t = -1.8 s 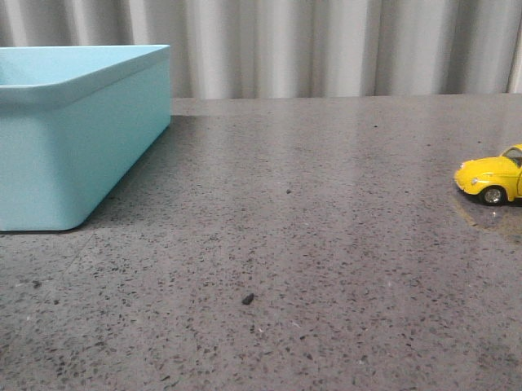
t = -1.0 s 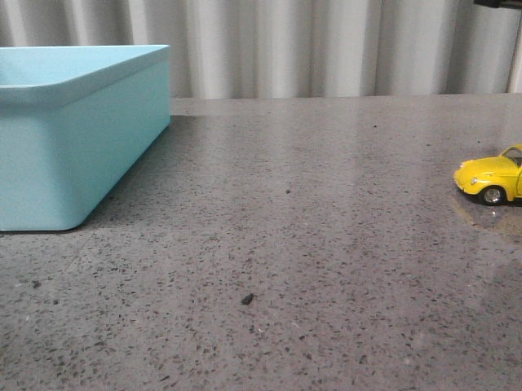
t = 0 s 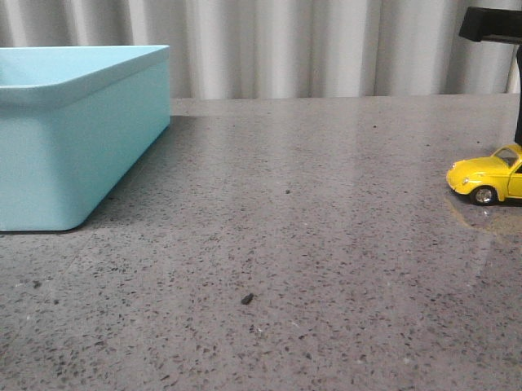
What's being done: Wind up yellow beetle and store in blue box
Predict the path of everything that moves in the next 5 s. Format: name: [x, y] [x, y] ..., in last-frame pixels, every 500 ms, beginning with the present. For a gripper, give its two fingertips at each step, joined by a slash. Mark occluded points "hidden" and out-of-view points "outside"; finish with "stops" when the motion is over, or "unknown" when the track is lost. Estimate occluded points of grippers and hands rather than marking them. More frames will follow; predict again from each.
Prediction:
yellow toy beetle car: [506, 175] hidden hidden hidden [336, 175] [275, 176] [215, 177] [179, 178] [179, 178] [178, 177] [180, 173]
left gripper: outside outside outside outside outside outside outside outside outside [187, 176]/[200, 146] [187, 175]/[197, 157]

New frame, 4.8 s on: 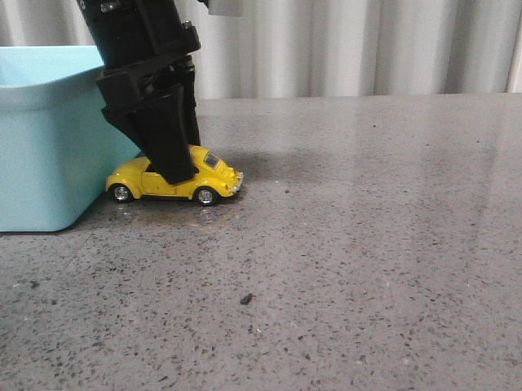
yellow toy beetle car: [175, 176] [189, 168] [221, 119] hidden hidden hidden hidden hidden hidden hidden hidden
left gripper: [181, 180]/[192, 161] [196, 169]/[204, 150] [229, 115]/[232, 99] outside outside [20, 134]/[39, 130] [7, 139]/[51, 137] outside outside outside outside

